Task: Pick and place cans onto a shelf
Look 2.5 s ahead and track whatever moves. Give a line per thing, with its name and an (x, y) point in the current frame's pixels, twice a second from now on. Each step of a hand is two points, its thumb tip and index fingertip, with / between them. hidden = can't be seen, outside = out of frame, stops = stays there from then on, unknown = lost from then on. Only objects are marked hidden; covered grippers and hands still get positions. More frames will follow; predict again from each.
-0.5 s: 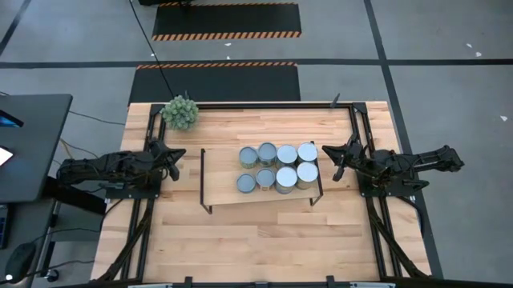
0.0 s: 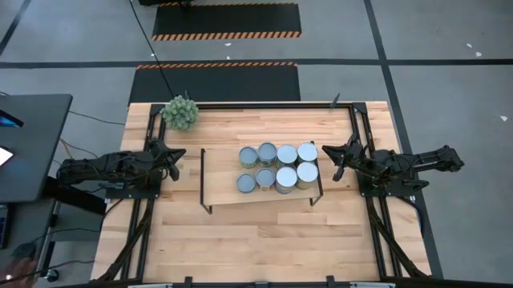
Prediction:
human hand: (2, 278)/(16, 258) (1, 274)/(19, 248) (1, 274)/(17, 251) (1, 272)/(14, 249) (0, 269)/(11, 245) (0, 267)/(9, 243)

